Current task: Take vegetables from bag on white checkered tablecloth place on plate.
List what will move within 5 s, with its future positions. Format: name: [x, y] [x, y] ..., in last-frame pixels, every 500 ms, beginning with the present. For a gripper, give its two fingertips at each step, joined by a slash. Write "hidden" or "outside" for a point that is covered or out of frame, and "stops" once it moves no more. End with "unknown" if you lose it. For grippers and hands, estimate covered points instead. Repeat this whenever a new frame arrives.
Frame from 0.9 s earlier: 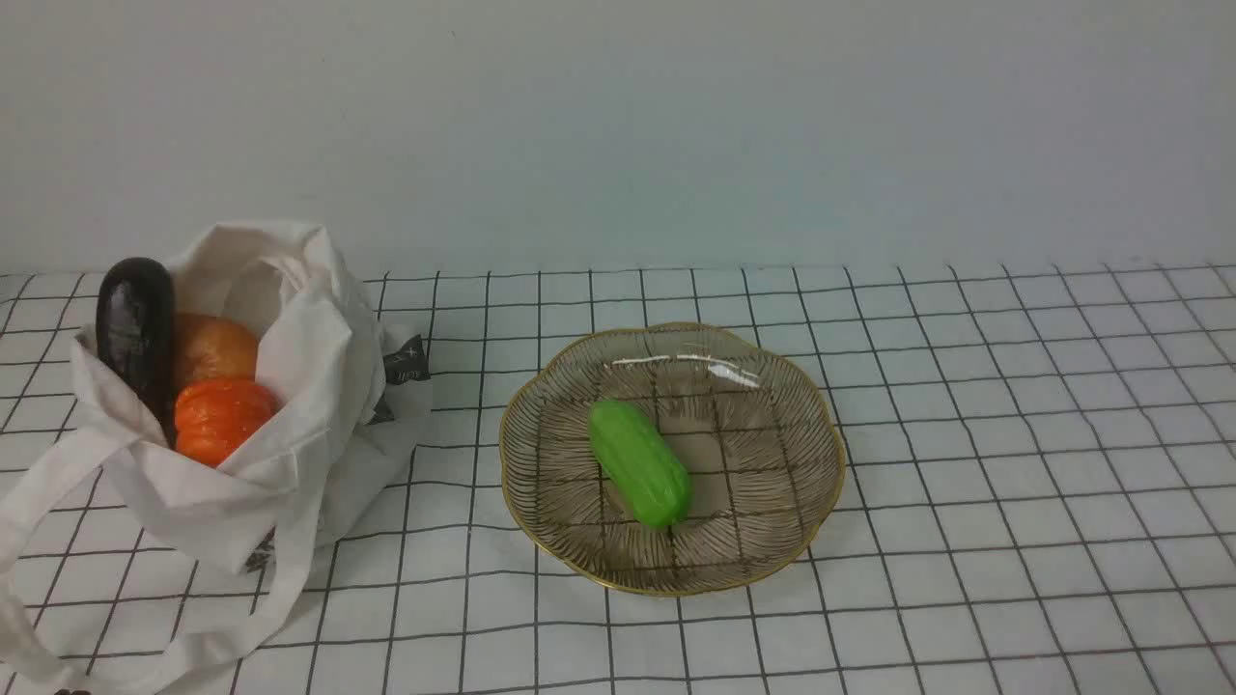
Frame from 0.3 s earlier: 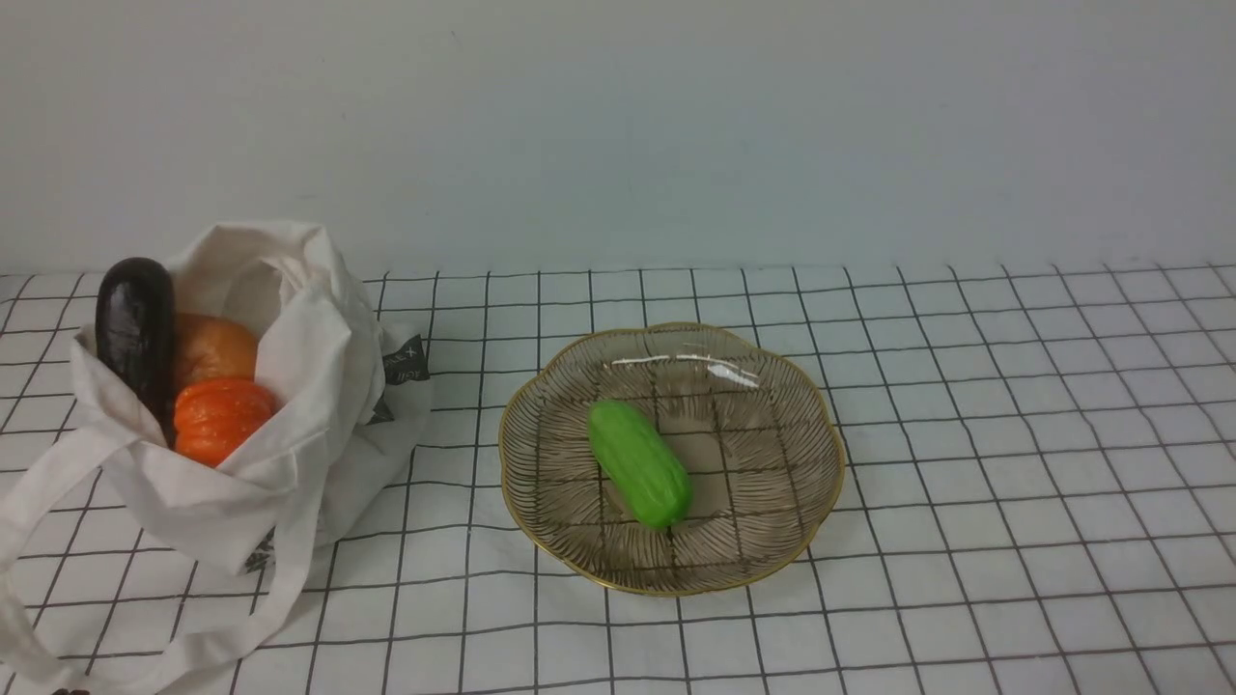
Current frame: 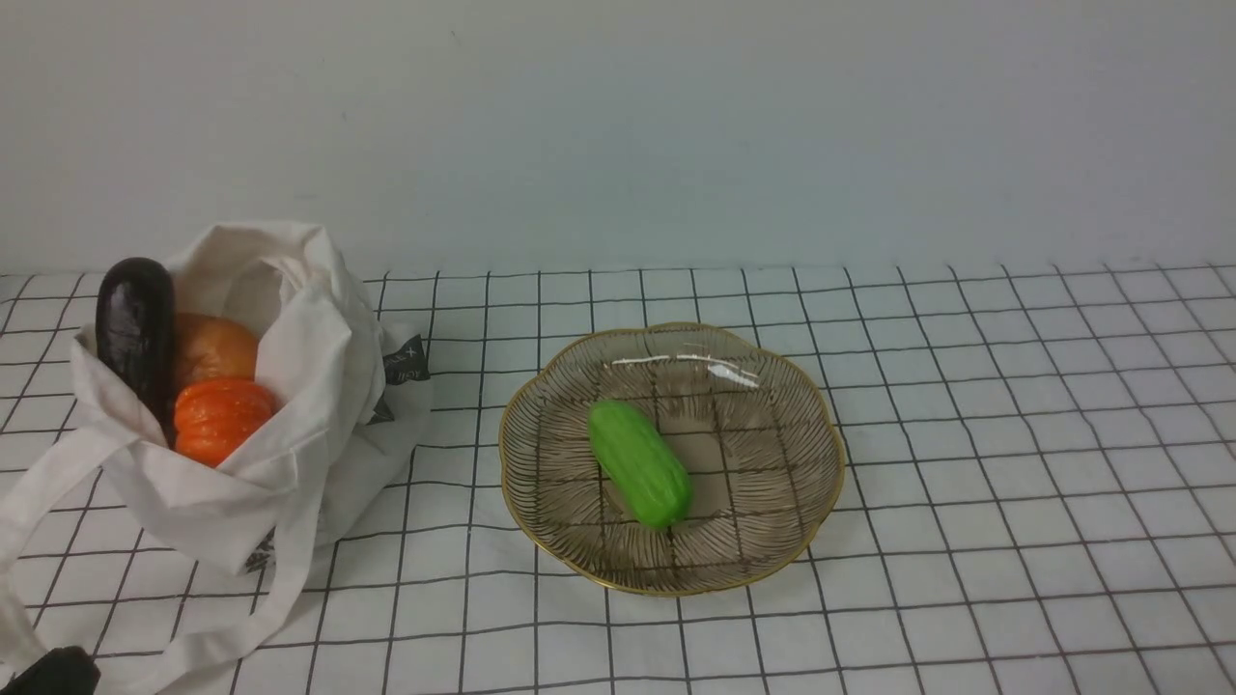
dark purple eggplant: [141, 353] [141, 353] [141, 353] [141, 353] [141, 353] [142, 354] [144, 355] [142, 326] [408, 273] [682, 355] [742, 434]
robot's left gripper: [84, 674]/[84, 674] outside outside [57, 258]/[60, 258] [116, 229]/[134, 229] [74, 264]/[177, 276] [121, 301]/[185, 308] [104, 241]/[170, 248] [343, 107]/[395, 97] [714, 290]/[761, 296] [727, 329]/[780, 331]

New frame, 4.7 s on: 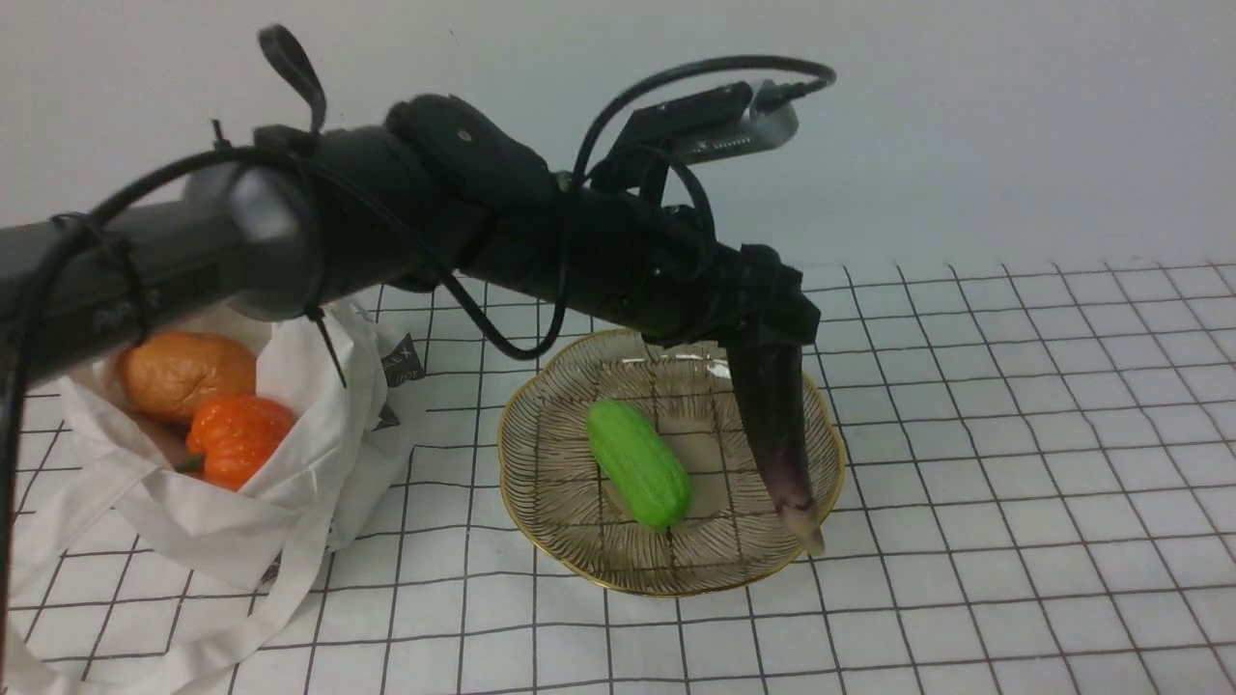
dark purple eggplant: [776, 425] [718, 440] [686, 449] [692, 448] stops
robot's left gripper: [761, 325]/[808, 326] [706, 315]/[777, 317] [616, 189]/[626, 191] [186, 49]/[186, 49] [28, 427]/[28, 427] [55, 541]/[55, 541] outside stops

